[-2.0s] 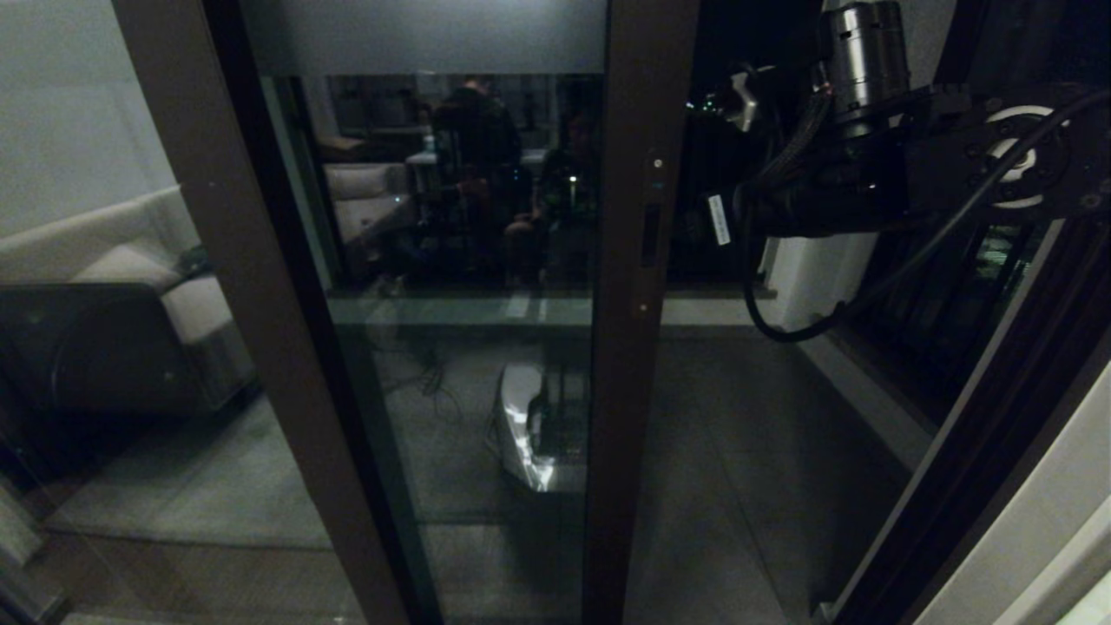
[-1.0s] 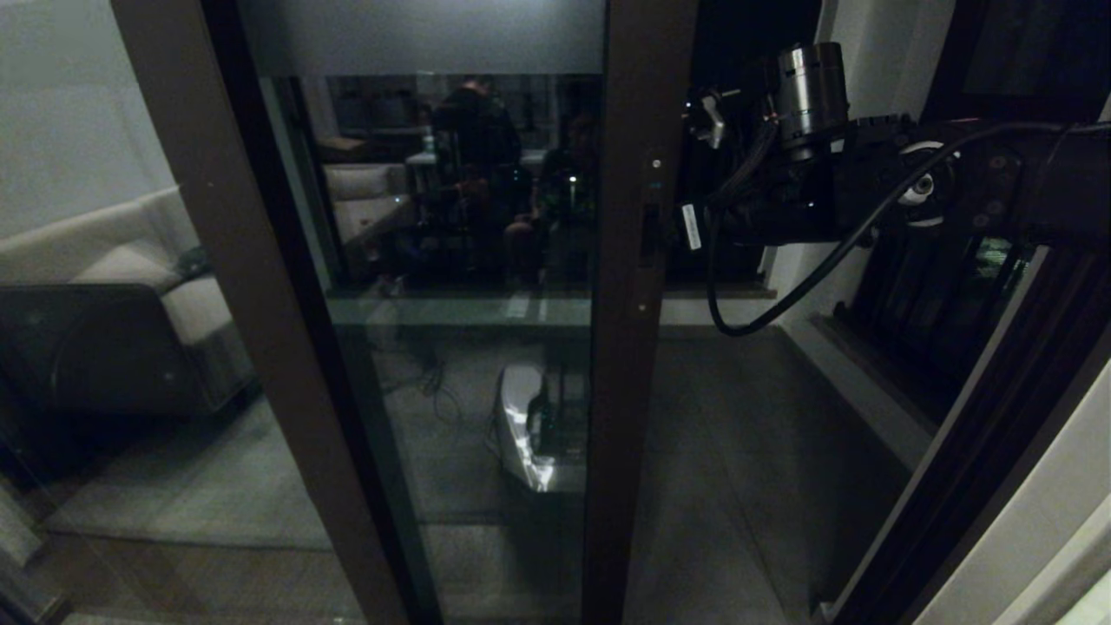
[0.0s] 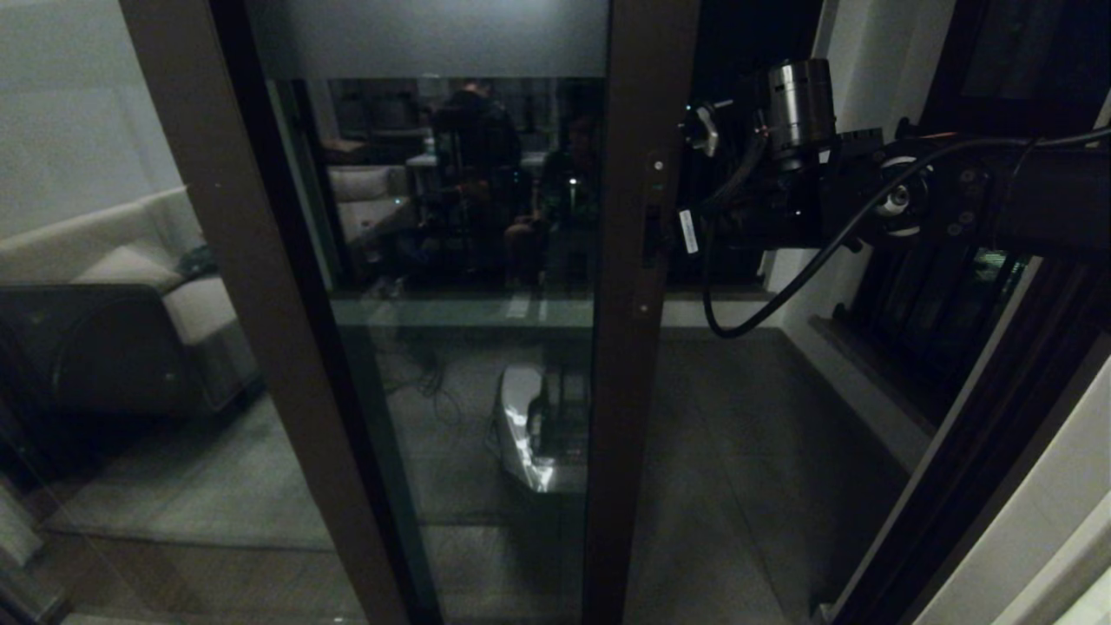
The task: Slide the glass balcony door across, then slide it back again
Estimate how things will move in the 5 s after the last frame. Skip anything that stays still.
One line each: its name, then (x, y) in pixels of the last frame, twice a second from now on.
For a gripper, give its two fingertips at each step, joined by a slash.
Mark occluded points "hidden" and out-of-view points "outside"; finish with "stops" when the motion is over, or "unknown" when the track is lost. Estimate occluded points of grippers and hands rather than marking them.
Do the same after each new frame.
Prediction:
sliding glass door: (347, 295) (355, 295) (366, 295) (379, 295) (393, 295) (407, 295) (422, 295) (440, 295) (458, 295) (471, 295) (484, 295)
black robot gripper: (653, 227)/(654, 240) (661, 227)/(663, 240) (677, 227)/(679, 240) (697, 227)/(698, 239) (716, 227)/(718, 239) (736, 226)/(738, 238) (759, 227)/(761, 240) (785, 232)/(787, 244) (811, 236)/(814, 248) (830, 241)/(833, 253) (848, 247)/(852, 257)

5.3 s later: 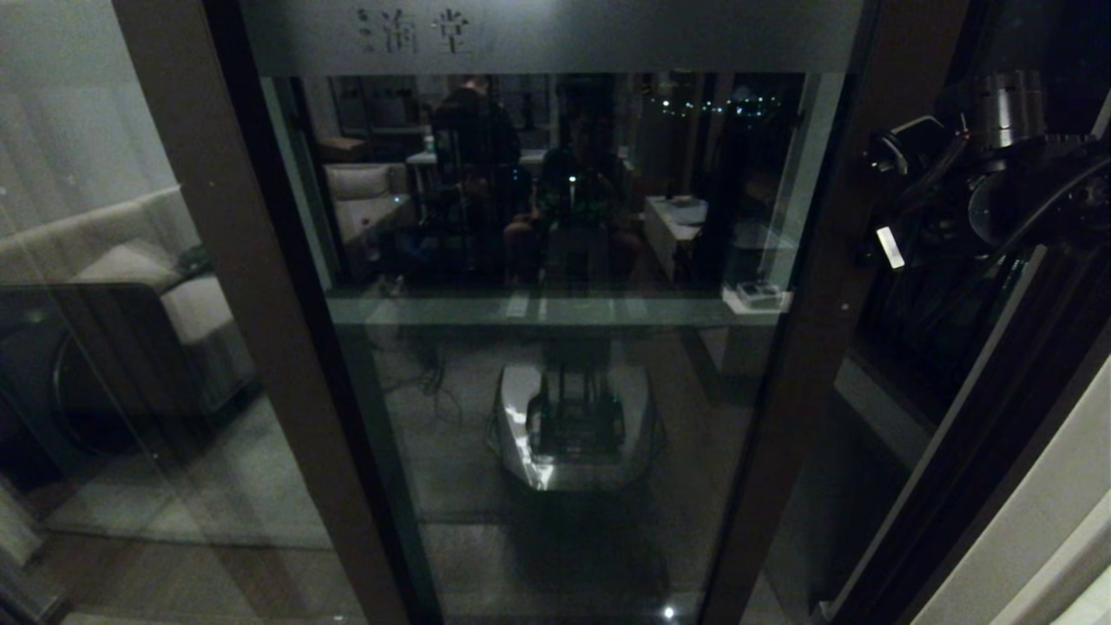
sliding glass door: (493, 295) (494, 295) (496, 295) (504, 295) (525, 295) (542, 295) stops
black robot gripper: (861, 250)/(864, 260) (861, 250)/(864, 260) (863, 250)/(867, 260) (874, 250)/(878, 261) (903, 252)/(907, 263) (929, 254)/(932, 264) (943, 253)/(946, 263) (940, 234)/(942, 245) (959, 187)/(959, 199) (988, 180)/(988, 192) (974, 195)/(974, 207)

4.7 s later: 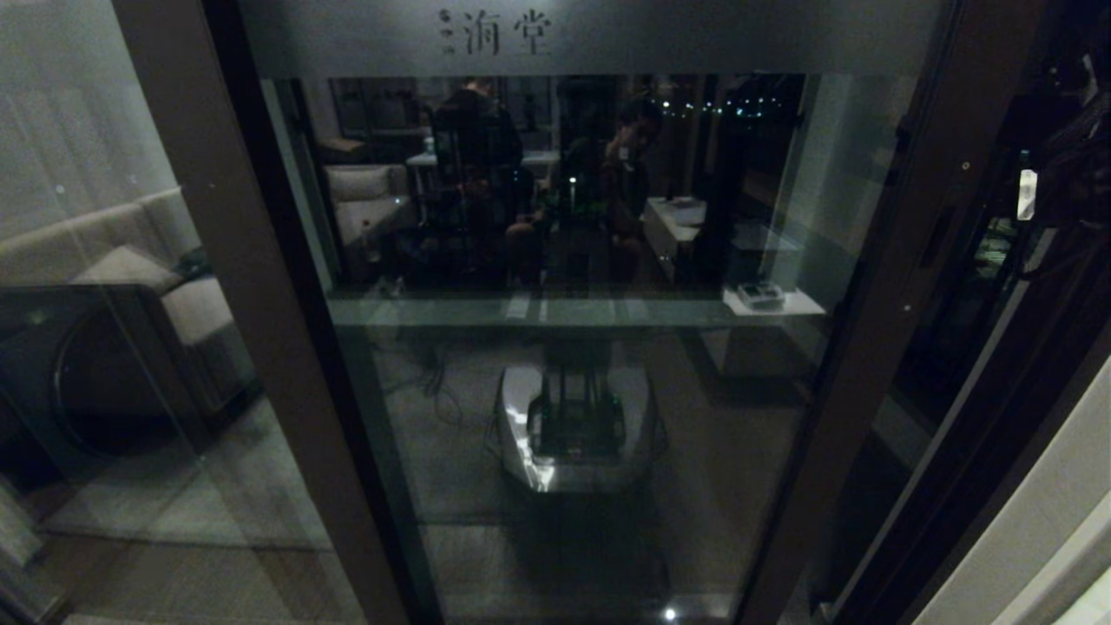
sliding glass door: (543, 295) (543, 295) (543, 295) (543, 295) (543, 295) (545, 296) (550, 297) (567, 297) (581, 297) (595, 297) (618, 295)
black robot gripper: (988, 193)/(988, 205) (962, 198)/(962, 211) (944, 207)/(944, 219) (940, 210)/(938, 220) (941, 210)/(939, 220) (942, 210)/(940, 220) (944, 210)/(943, 220) (967, 210)/(965, 220) (986, 208)/(984, 219) (1000, 208)/(998, 219) (1021, 207)/(1020, 217)

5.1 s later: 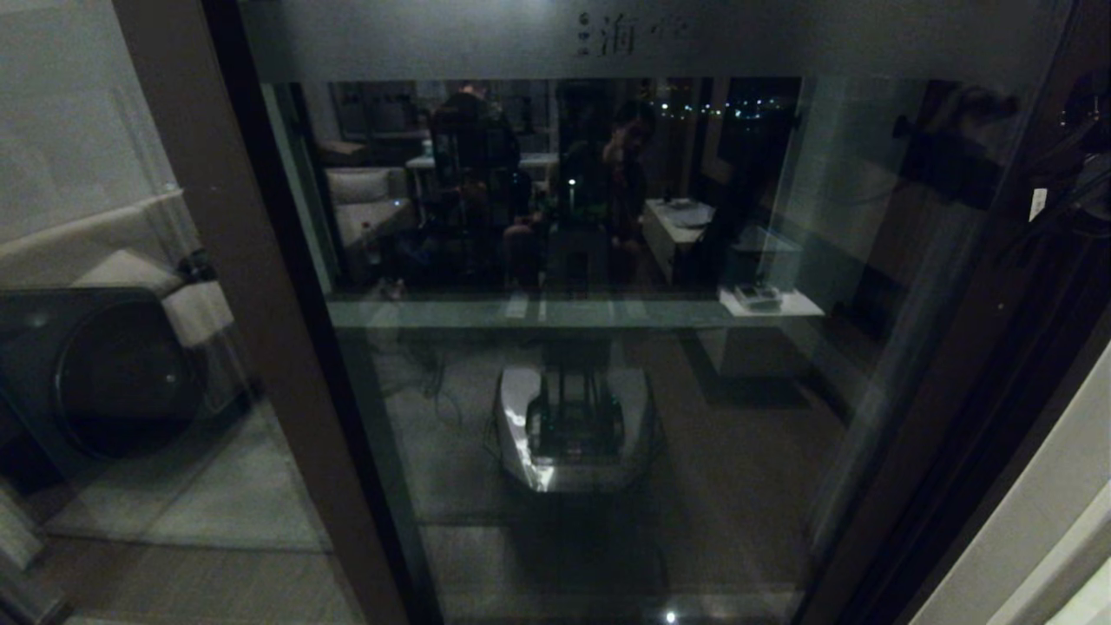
black robot gripper: (1024, 207)/(1022, 217) (1037, 190)/(1035, 201) (1066, 179)/(1064, 189) (1043, 189)/(1041, 199) (1020, 199)/(1018, 209) (1002, 208)/(1000, 218) stops

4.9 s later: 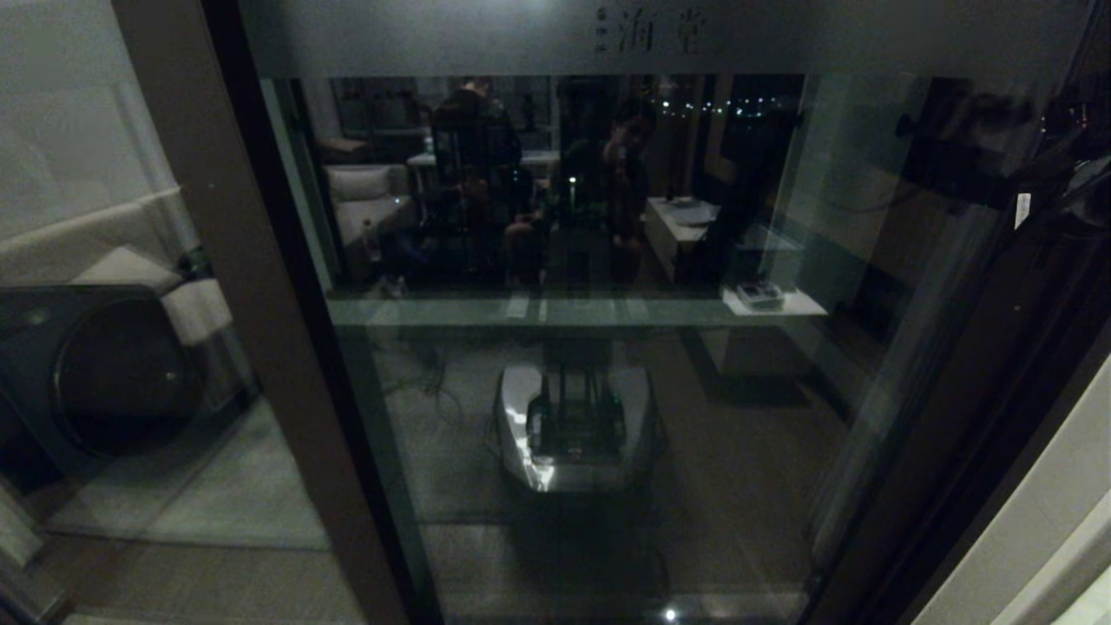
sliding glass door: (632, 295) (632, 295) (632, 295) (632, 295) (632, 295) (632, 295) (635, 295) (645, 295) (653, 295) stops
black robot gripper: (1002, 210)/(1000, 220) (1002, 211)/(1000, 221) (1002, 211)/(1000, 222) (1002, 212)/(1000, 222) (1003, 213)/(1001, 224) (1004, 214)/(1002, 224) (1008, 214)/(1006, 224) (1017, 214)/(1015, 224) (1024, 214)/(1022, 224) stops

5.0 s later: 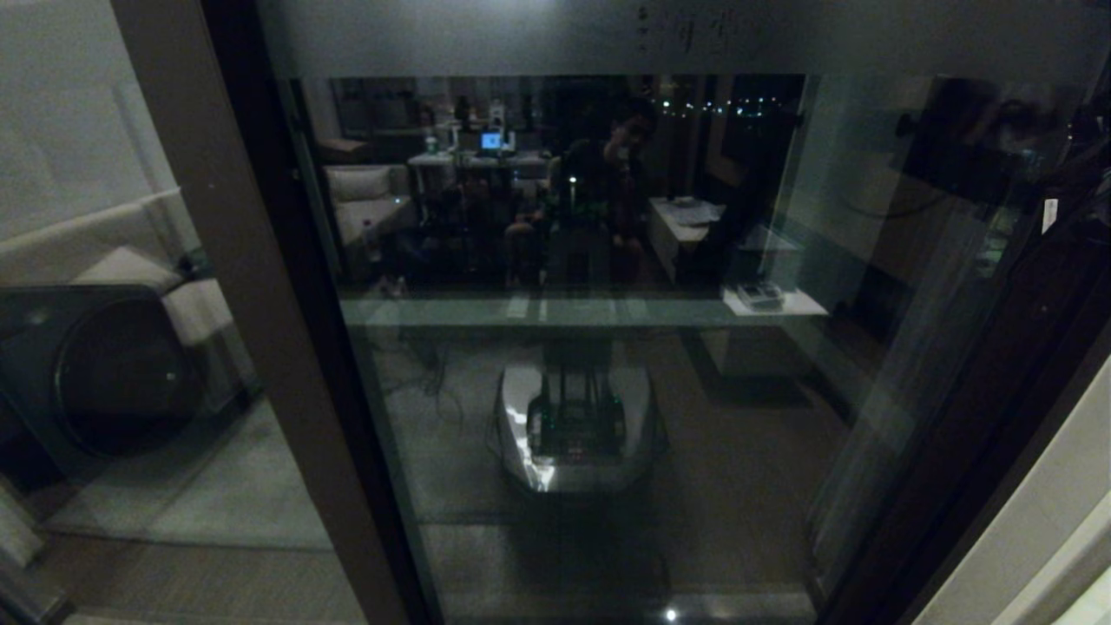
black robot gripper: (1031, 215)/(1029, 226) (1035, 205)/(1033, 216) (1043, 182)/(1042, 194) outside outside (1045, 154)/(1043, 167) (1057, 168)/(1055, 181) (1078, 186)/(1076, 198) (1083, 198)/(1081, 210) (1077, 206)/(1075, 218) (1069, 211)/(1067, 224)

